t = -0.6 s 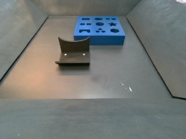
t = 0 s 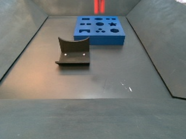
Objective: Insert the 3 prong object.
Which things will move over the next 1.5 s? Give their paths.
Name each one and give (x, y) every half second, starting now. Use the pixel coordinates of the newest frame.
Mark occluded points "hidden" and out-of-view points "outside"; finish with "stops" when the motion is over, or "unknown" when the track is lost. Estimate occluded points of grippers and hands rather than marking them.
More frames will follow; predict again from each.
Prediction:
red three-prong peg: (99, 1) (99, 13) (100, 16) (101, 17)

